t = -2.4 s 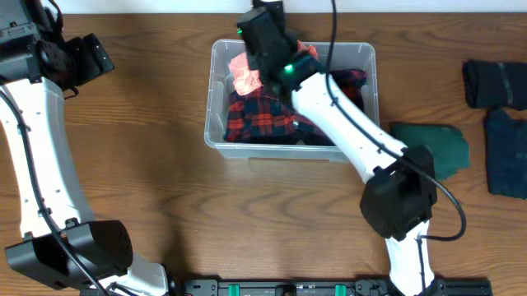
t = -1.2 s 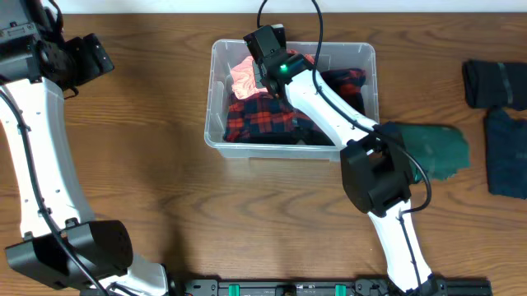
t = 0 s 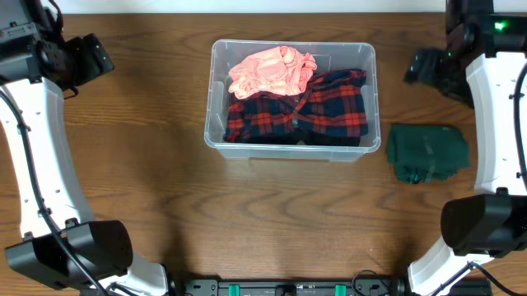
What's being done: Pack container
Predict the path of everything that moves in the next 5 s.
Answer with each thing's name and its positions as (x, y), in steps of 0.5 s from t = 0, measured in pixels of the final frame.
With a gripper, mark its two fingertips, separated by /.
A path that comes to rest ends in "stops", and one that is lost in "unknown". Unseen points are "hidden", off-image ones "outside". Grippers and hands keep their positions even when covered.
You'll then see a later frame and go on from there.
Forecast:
green folded garment: (427, 152) (427, 152) (427, 153) (424, 155) (420, 153) (407, 134) (379, 98) (351, 62) (352, 57) (355, 60) (347, 64)
robot's right gripper: (416, 82)/(462, 99) (434, 118)/(475, 143) (412, 144)/(441, 170) (404, 161)/(433, 187) (405, 161)/(412, 168) (413, 159)/(415, 160) (433, 97)/(436, 99) (359, 75)/(362, 76) (340, 80)/(343, 82) (329, 77)/(332, 79) (304, 64)/(330, 84)

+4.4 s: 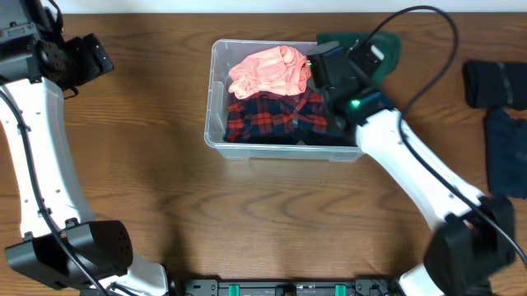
green folded garment: (357, 59) (348, 64) (344, 67) (341, 72) (338, 74) (336, 75) stops
robot's right gripper: (332, 73)/(335, 75) (314, 70)/(325, 80) (287, 70)/(325, 83) (280, 57)/(325, 52) (346, 54)/(346, 54) (343, 78)/(343, 78) (340, 80)/(342, 80) (354, 43)/(401, 46) (481, 80)/(525, 107) (490, 117)/outside (488, 140)/outside

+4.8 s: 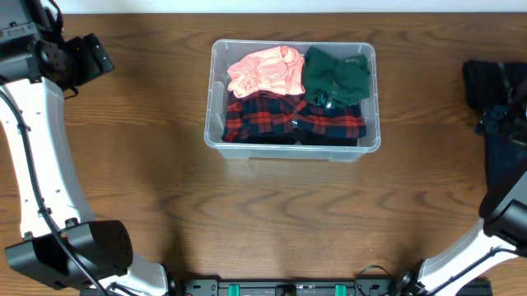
navy folded garment: (510, 153) (510, 153) (510, 153) (510, 153) (487, 127) (455, 58) (340, 66) (296, 96) (285, 105) (275, 112) (272, 115)
robot's right gripper: (487, 133)/outside (492, 139)/(525, 148) (498, 139)/(516, 143) (504, 141)/(504, 141) (478, 112)/(478, 112) (448, 45)/(448, 45) (326, 60)/(326, 60) (279, 86)/(279, 86) (266, 102)/(266, 102) (256, 117)/(265, 101) (243, 109)/(251, 95)

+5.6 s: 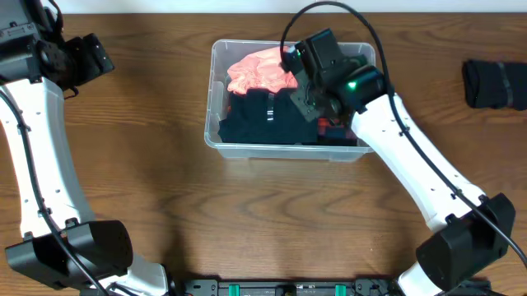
robot's right gripper: (308, 94)/(308, 94) (316, 107)/(316, 107) (298, 116)/(298, 116) (298, 115)/(298, 115) (281, 104)/(281, 104) (272, 107)/(272, 107) (264, 110)/(264, 110) (269, 106)/(283, 96) (351, 36)/(398, 21) (463, 48)/(509, 46) (480, 79)/(521, 80)

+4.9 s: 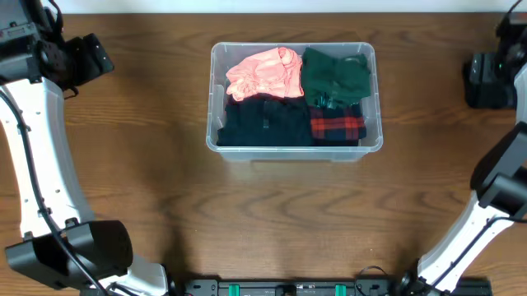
black folded garment: (497, 84) (495, 83) (488, 78) (483, 76) (484, 76) (485, 76) (484, 76) (484, 77) (484, 76) (467, 57) (436, 42)
robot's right gripper: (479, 69)/(522, 68) (477, 92)/(513, 93) (460, 84)/(494, 79) (458, 83)/(492, 79) (438, 75)/(470, 67) (451, 72)/(476, 68) (456, 72)/(479, 69) (462, 76)/(479, 75) (473, 76)/(473, 76) (479, 44)/(479, 44) (452, 34)/(452, 34)

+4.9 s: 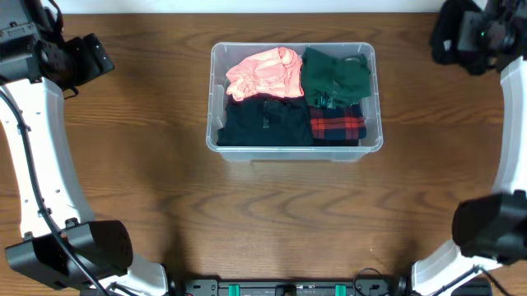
black folded garment: (463, 35) (364, 62) (346, 91) (333, 112) (330, 118) (333, 118) stops
robot's right gripper: (476, 28)/(476, 28) (373, 55)/(373, 55) (354, 80)/(355, 80) (339, 96)/(339, 95) (313, 109)/(343, 93) (324, 84)/(324, 84) (322, 109)/(322, 109) (323, 111)/(323, 111) (332, 72)/(376, 64) (408, 48)/(458, 50) (416, 48)/(466, 51)

